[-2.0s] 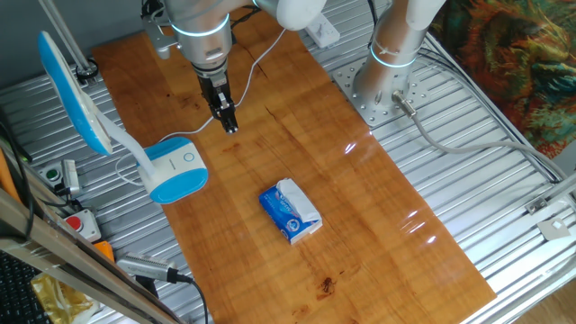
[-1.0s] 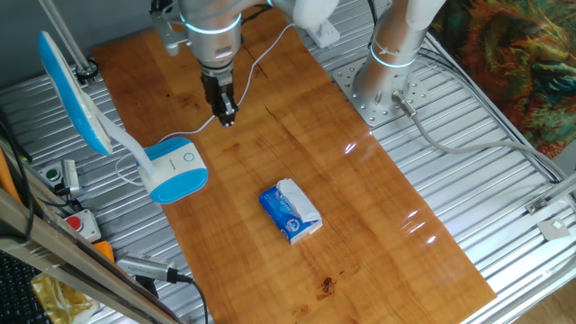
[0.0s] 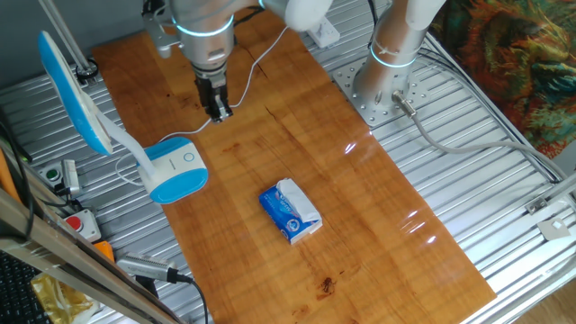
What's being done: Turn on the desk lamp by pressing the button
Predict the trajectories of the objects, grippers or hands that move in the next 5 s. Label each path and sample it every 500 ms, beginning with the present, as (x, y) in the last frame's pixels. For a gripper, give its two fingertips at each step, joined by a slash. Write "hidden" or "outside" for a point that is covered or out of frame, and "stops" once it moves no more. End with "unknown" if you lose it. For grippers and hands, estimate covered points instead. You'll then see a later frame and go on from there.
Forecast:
gripper: (215, 122)/(215, 122) (201, 139)/(201, 139) (192, 150)/(192, 150) (192, 153)/(192, 153) (189, 152)/(189, 152) (179, 160)/(179, 160) (182, 159)/(182, 159) (182, 154)/(182, 154) (183, 157)/(183, 157) stops

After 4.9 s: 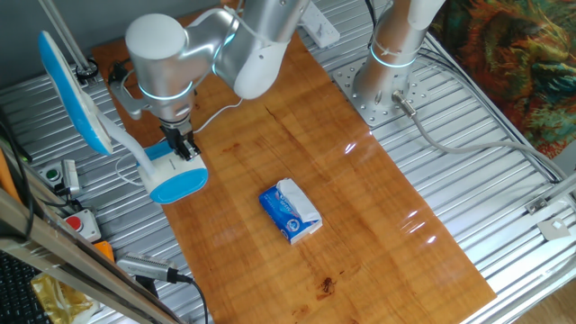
gripper: (184, 159)/(184, 159) (186, 159)/(186, 159) (189, 157)/(189, 157) (189, 157)/(189, 157) (189, 158)/(189, 158) (188, 154)/(188, 154) (190, 145)/(190, 145) (192, 138)/(192, 138) (202, 130)/(202, 130) (213, 126)/(213, 126) (213, 126)/(213, 126)

